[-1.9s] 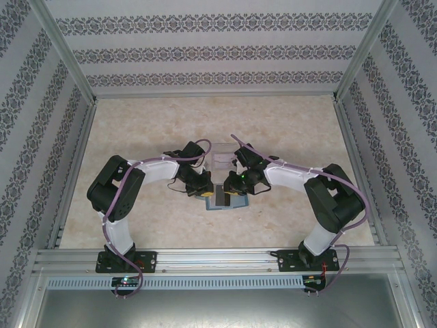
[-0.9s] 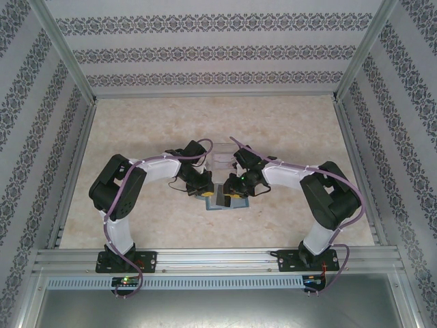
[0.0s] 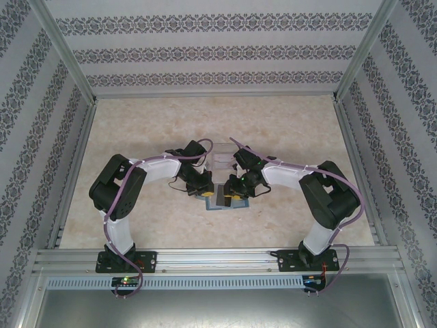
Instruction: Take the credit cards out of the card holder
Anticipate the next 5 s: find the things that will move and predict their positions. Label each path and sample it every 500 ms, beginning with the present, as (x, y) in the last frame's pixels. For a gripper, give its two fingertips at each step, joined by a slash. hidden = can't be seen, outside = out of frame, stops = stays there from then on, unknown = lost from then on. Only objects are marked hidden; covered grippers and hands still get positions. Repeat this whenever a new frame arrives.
black credit card: (224, 195) (223, 195) (222, 195) (225, 194) (231, 193) (234, 182) (230, 160) (229, 153) (228, 150) stops
robot's left gripper: (212, 194)/(212, 194) (212, 194)/(212, 194) (212, 194)/(212, 194) (213, 194)/(213, 194) (213, 194)/(213, 194) (211, 193)/(212, 193) (207, 192)/(209, 191) (203, 194)/(206, 193) (200, 195)/(204, 193) stops
robot's right gripper: (226, 195)/(232, 197) (224, 193)/(229, 194) (226, 192)/(228, 193) (228, 192)/(229, 192) (234, 189)/(235, 189) (238, 180)/(239, 180) (233, 157)/(233, 157) (228, 144)/(229, 144) (227, 142)/(227, 142) (227, 147)/(227, 146) (227, 152)/(227, 151)

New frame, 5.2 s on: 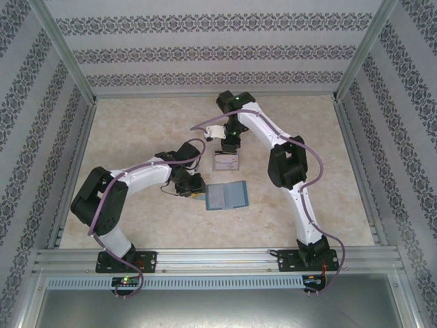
robot's right gripper: (227, 152)/(227, 149) (227, 147)/(227, 144) (226, 142)/(226, 138) (226, 144)/(226, 139) (226, 145)/(226, 140) (225, 141)/(226, 137) (224, 140)/(226, 138) (221, 166)/(222, 166) (214, 186)/(216, 187) (210, 195)/(213, 196) (212, 196)/(216, 197)

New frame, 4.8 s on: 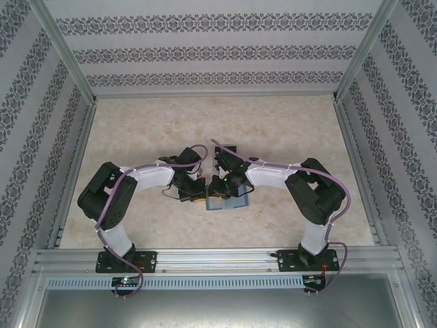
robot's left gripper: (204, 199)/(204, 199) (205, 200)/(205, 200) (205, 200)/(205, 200) (206, 199)/(206, 199) (207, 199)/(207, 199) (207, 197)/(207, 197) (208, 193)/(208, 193) (212, 192)/(212, 192) stops
robot's right gripper: (210, 196)/(214, 197) (214, 197)/(219, 197) (219, 196)/(227, 196) (222, 197)/(225, 197) (225, 197)/(225, 197) (226, 197)/(226, 197) (227, 197)/(227, 197) (227, 197)/(227, 197) (227, 197)/(227, 197) (227, 197)/(228, 197) (225, 194)/(231, 195)

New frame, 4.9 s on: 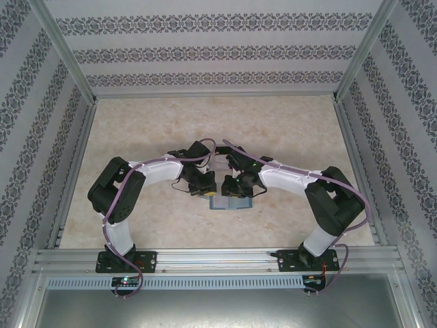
robot's right gripper: (225, 194)/(230, 195) (223, 194)/(227, 195) (216, 195)/(218, 195) (214, 197)/(217, 198) (220, 196)/(225, 196) (223, 194)/(230, 194) (211, 193)/(212, 193) (212, 194)/(213, 194) (215, 198)/(215, 198) (219, 196)/(226, 196) (228, 195)/(237, 194)

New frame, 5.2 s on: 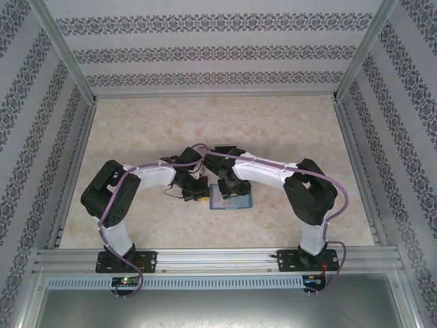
robot's left gripper: (209, 198)/(209, 198) (209, 197)/(209, 197) (216, 193)/(216, 193) (224, 194)/(224, 194) (231, 192)/(231, 192) (236, 195)/(236, 195) (239, 196)/(240, 196) (238, 193)/(239, 192) (226, 190)/(226, 190) (219, 195)/(219, 195) (218, 196)/(218, 196)
robot's right gripper: (231, 196)/(241, 194) (232, 195)/(241, 194) (234, 196)/(242, 195) (238, 197)/(246, 196) (250, 193)/(258, 194) (257, 193)/(266, 194) (250, 195)/(256, 197) (244, 195)/(248, 196) (234, 194)/(238, 195) stops

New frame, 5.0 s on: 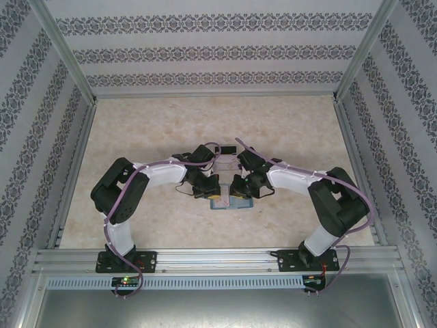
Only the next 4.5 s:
robot's right gripper: (232, 195)/(235, 196) (226, 193)/(229, 195) (226, 194)/(229, 195) (228, 193)/(232, 194) (230, 193)/(233, 194) (226, 194)/(230, 195) (226, 192)/(230, 193) (222, 190)/(225, 191) (224, 191)/(228, 192) (224, 191)/(229, 193)

